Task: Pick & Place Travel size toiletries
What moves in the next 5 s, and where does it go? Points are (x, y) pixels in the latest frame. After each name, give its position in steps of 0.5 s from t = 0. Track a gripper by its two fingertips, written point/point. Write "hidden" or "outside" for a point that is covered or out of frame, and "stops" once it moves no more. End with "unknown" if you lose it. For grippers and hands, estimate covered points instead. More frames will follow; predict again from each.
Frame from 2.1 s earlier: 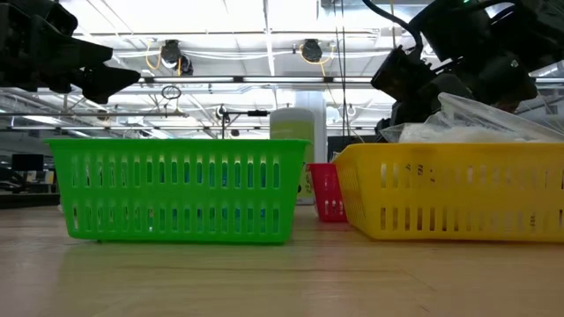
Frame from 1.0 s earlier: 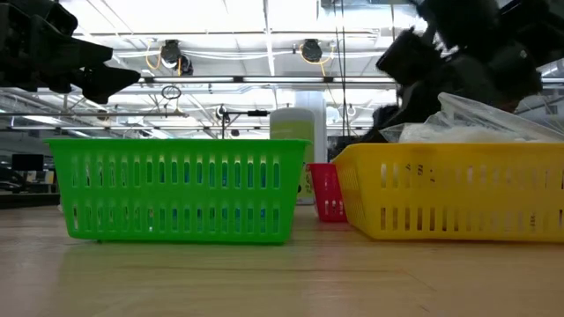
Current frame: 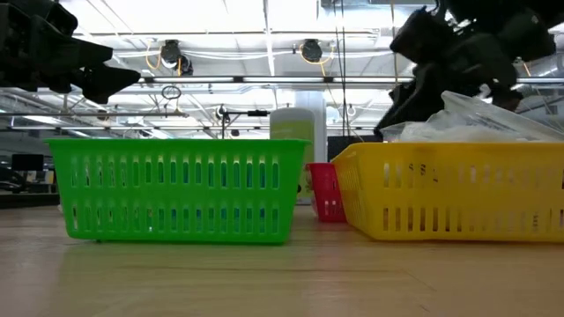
flat clear and red toiletry pack: hidden hidden hidden hidden hidden hidden hidden hidden hidden (388, 135) (399, 111)
robot's right gripper: (373, 122)/(367, 125) (427, 166)/(428, 161) (441, 206)/(441, 201) (444, 210)/(442, 210) (442, 209)/(440, 210) (436, 212)/(435, 211) (422, 201)/(422, 201) (409, 189)/(409, 189) (388, 159)/(387, 159) (384, 130)/(382, 132) (395, 108)/(392, 111)

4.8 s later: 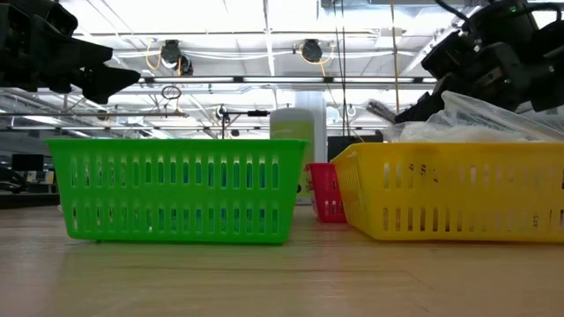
flat clear and red toiletry pack: (394, 119) (406, 99) (377, 131) (353, 159) (351, 164) hidden hidden hidden hidden hidden hidden
robot's right gripper: (388, 114)/(385, 116) (400, 93)/(396, 96) (366, 97)/(363, 100) (350, 157)/(348, 158) (352, 158)/(349, 160) (353, 157)/(348, 160) (352, 108)/(347, 113) (400, 178)/(403, 174) (418, 204)/(421, 196) (421, 211)/(420, 208) (416, 207)/(416, 205)

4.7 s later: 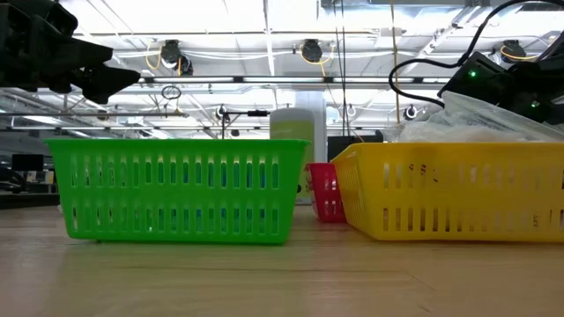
flat clear and red toiletry pack: hidden hidden hidden hidden hidden hidden (371, 143) (374, 135) (387, 111) (392, 98) (361, 124)
robot's right gripper: (420, 210)/(419, 207) (416, 206)/(416, 206) (416, 206)/(415, 205) (407, 197)/(407, 197) (392, 180)/(392, 180) (380, 161)/(380, 162) (374, 144)/(374, 146) (379, 136)/(377, 138) (395, 116)/(391, 119) (399, 90)/(394, 95) (372, 137)/(369, 139)

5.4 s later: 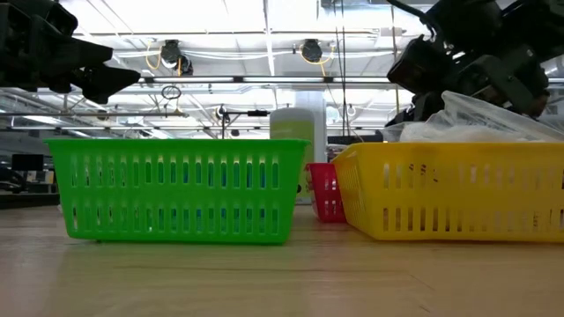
robot's right gripper: (371, 155)/(368, 157) (371, 155)/(367, 157) (367, 155)/(363, 158) (361, 120)/(355, 126) (372, 138)/(376, 136) (402, 192)/(406, 189) (400, 206)/(401, 204) (414, 222)/(413, 221) (422, 229)/(423, 229) (422, 228)/(423, 230) (403, 212)/(405, 214)

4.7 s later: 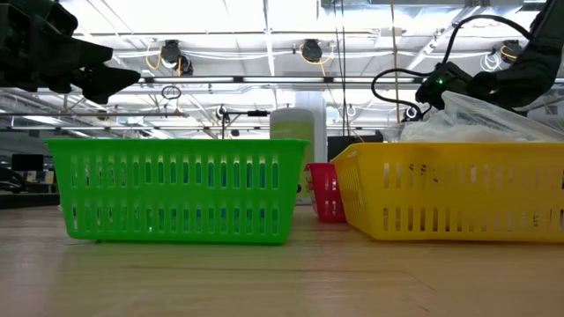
robot's right gripper: (419, 226)/(421, 227) (390, 199)/(392, 201) (382, 188)/(382, 188) (377, 185)/(377, 183) (384, 198)/(382, 193) (407, 216)/(404, 212) (403, 207)/(406, 204) (393, 168)/(393, 167) (416, 197)/(411, 193) (421, 213)/(417, 207) (432, 227)/(429, 223)

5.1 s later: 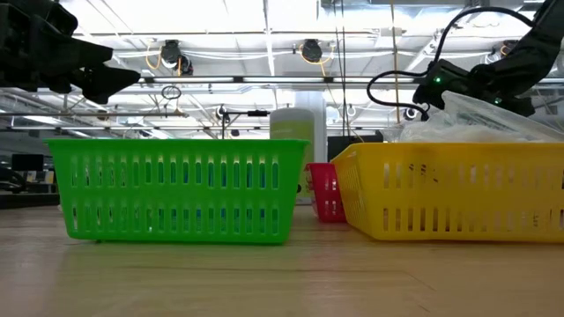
small toiletry in clear wrapper: hidden hidden hidden hidden (368, 137) (379, 119) (385, 107) (369, 122) (356, 152) (356, 153) hidden
robot's right gripper: (432, 227)/(429, 224) (426, 224)/(426, 224) (400, 197)/(400, 196) (373, 163)/(373, 163) (363, 135)/(363, 136) (373, 111)/(372, 112) (386, 109)/(385, 110) (364, 131)/(363, 132) (361, 154)/(360, 154) stops

